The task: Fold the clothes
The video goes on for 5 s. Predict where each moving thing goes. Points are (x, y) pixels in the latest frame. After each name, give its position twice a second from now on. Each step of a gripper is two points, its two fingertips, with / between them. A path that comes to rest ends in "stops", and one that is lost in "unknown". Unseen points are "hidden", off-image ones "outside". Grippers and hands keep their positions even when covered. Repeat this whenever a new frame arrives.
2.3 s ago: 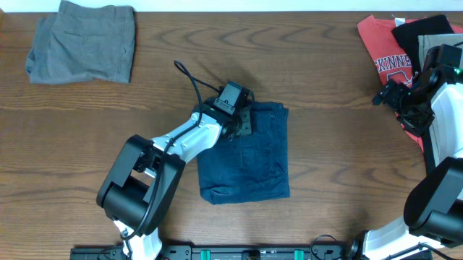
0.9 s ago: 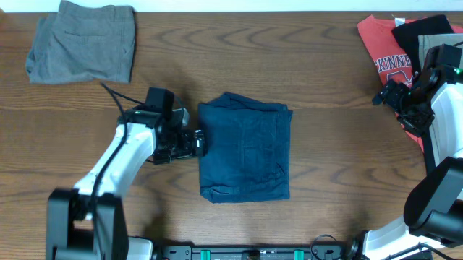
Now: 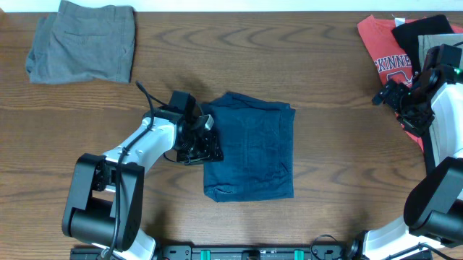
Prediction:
folded navy blue shorts: (248, 148) (228, 123) (194, 86) (170, 70) (165, 76) (165, 75) (165, 75) (165, 75) (165, 75) (169, 61) (148, 47)
robot's left gripper: (209, 160)/(222, 158) (200, 135)/(201, 135) (162, 83)/(163, 84) (137, 45)/(141, 45) (119, 47)/(132, 47) (81, 83)/(116, 80) (101, 94)/(132, 90) (105, 98)/(135, 93) (123, 97)/(124, 96) (131, 50)/(133, 50) (110, 39)/(111, 39)

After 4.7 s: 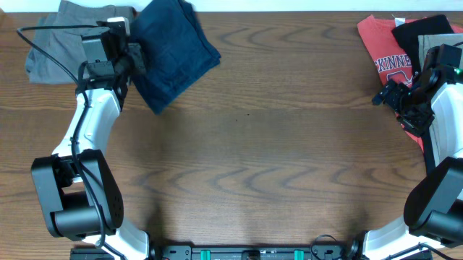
folded navy blue shorts: (171, 54) (136, 43) (116, 38) (109, 42) (104, 47) (99, 51) stops
robot's left gripper: (131, 46)/(132, 45) (102, 35)/(103, 35) (86, 31)/(87, 30) (79, 45)/(80, 44) (61, 66)/(67, 61) (50, 78)/(75, 55) (95, 78)/(110, 68) (86, 77)/(113, 60) (92, 100)/(120, 77) (132, 160)/(164, 144) (148, 199)/(180, 185)

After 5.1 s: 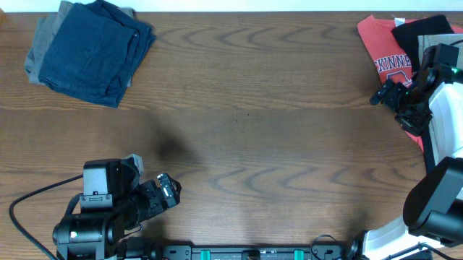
robot's left gripper: (148, 199)/(180, 185) (142, 199)/(175, 185) (152, 168)/(183, 166) (144, 146)/(176, 147) (129, 147)/(165, 144) stops
robot's right gripper: (373, 103)/(402, 125) (373, 103)/(402, 125) (373, 103)/(402, 125) (373, 103)/(402, 125) (373, 103)/(402, 125) (373, 103)/(402, 125) (373, 103)/(402, 125) (373, 102)/(402, 125) (387, 80)/(423, 103) (393, 121)/(439, 133) (375, 179)/(416, 196)

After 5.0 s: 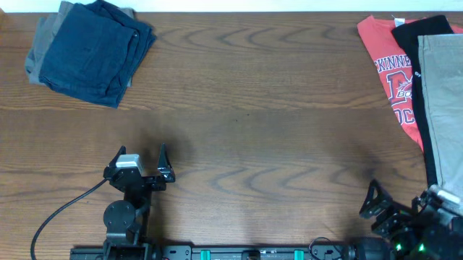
robot's right gripper: (375, 179)/(416, 196) (380, 141)/(420, 147) (347, 143)/(385, 134) (344, 138)/(379, 134) (342, 142)/(376, 146) (339, 144)/(378, 144) stops

